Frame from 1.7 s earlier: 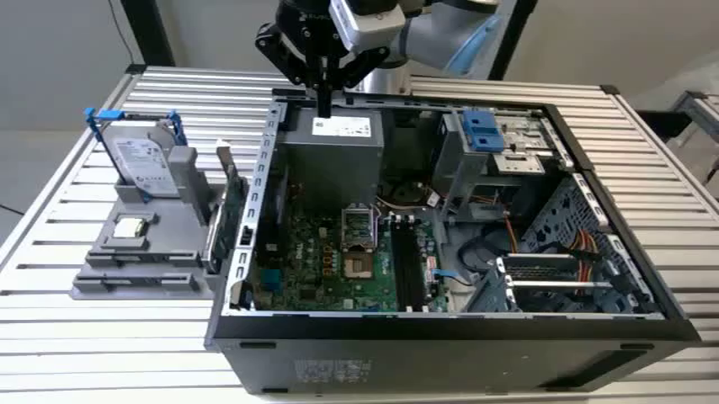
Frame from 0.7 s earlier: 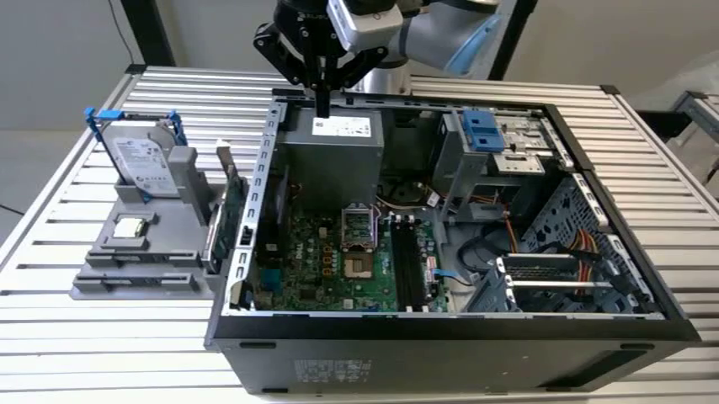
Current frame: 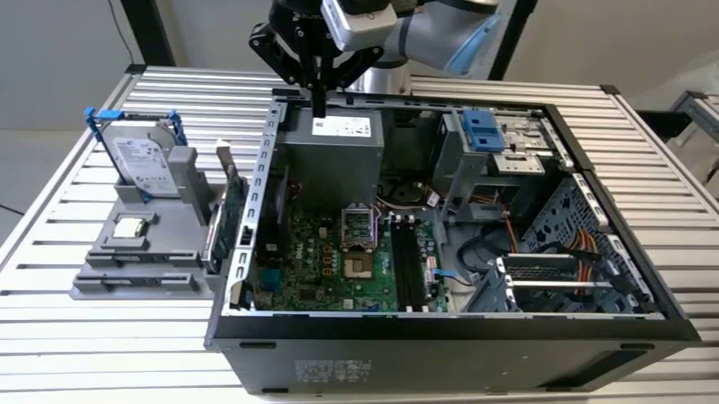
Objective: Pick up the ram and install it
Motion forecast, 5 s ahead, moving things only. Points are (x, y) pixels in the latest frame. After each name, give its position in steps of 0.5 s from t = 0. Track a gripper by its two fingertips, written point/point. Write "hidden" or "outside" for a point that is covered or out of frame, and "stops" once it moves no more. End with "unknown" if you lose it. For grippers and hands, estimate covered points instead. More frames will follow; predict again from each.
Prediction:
gripper: (321, 113)/(321, 113) (318, 113)/(318, 113) (314, 113)/(314, 113) (310, 113)/(310, 113) (304, 113)/(304, 113) (298, 112)/(298, 112) (292, 112)/(292, 112) (285, 112)/(285, 112) (280, 112)/(280, 112) (273, 112)/(273, 112) (266, 111)/(266, 111)

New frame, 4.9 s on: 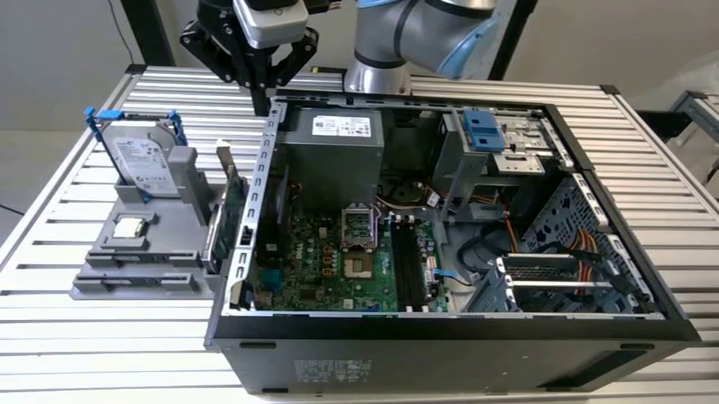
gripper: (267, 111)/(267, 111) (261, 111)/(261, 111) (255, 111)/(255, 111) (249, 111)/(249, 111) (244, 111)/(244, 111) (238, 110)/(238, 110) (232, 110)/(232, 110) (227, 110)/(227, 110) (223, 110)/(223, 110) (219, 110)/(219, 110) (215, 110)/(215, 110)

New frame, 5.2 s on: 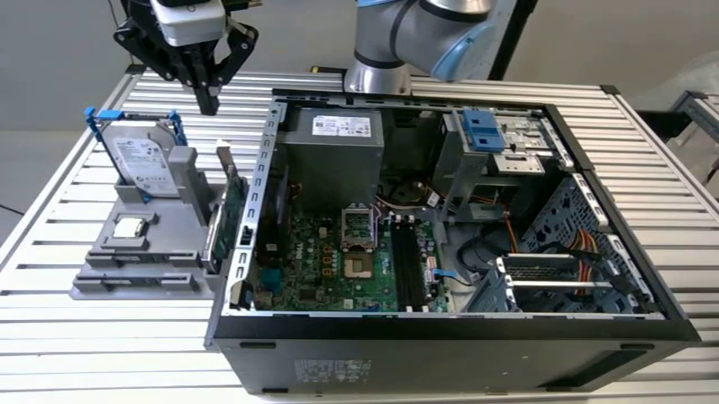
gripper: (214, 110)/(214, 110) (208, 110)/(208, 110) (202, 109)/(202, 109) (195, 109)/(195, 109) (189, 109)/(189, 109) (186, 109)/(186, 109) (184, 109)/(184, 109) (183, 109)/(183, 109) (182, 109)/(182, 109) stops

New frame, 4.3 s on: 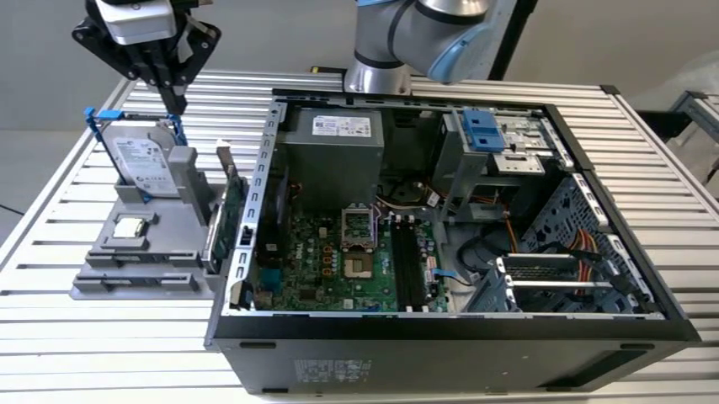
gripper: (180, 109)/(180, 109) (178, 109)/(178, 109) (175, 109)/(175, 109) (171, 109)/(171, 109) (168, 109)/(168, 109) (164, 109)/(164, 109) (160, 108)/(160, 108) (155, 108)/(155, 108) (148, 108)/(148, 108) (141, 108)/(141, 108) (130, 108)/(130, 108)

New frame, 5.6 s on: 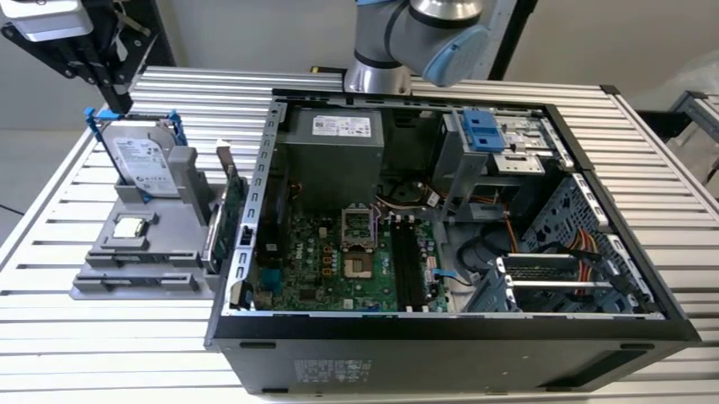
gripper: (125, 108)/(125, 108) (123, 108)/(123, 108) (122, 108)/(122, 108) (121, 111)/(121, 111) (118, 115)/(118, 115) (116, 119)/(116, 119) (114, 122)/(114, 122) (113, 125)/(113, 125) (111, 128)/(111, 128) stops

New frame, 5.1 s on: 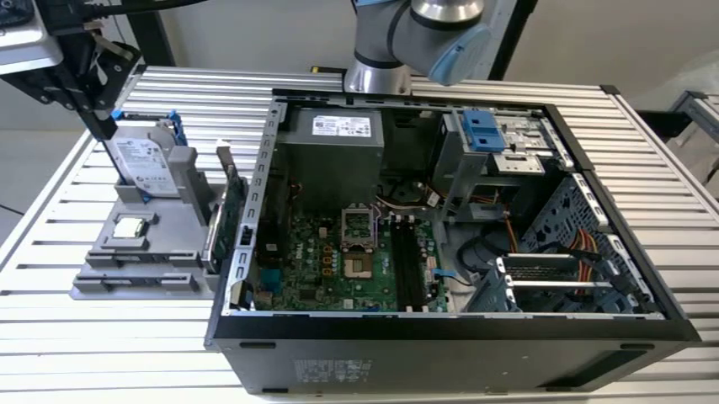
gripper: (108, 133)/(108, 133) (108, 133)/(108, 133) (107, 133)/(107, 133) (107, 134)/(107, 134) (105, 137)/(105, 137) (103, 141)/(103, 141) (102, 143)/(102, 143) (100, 146)/(100, 146) (98, 149)/(98, 149) stops

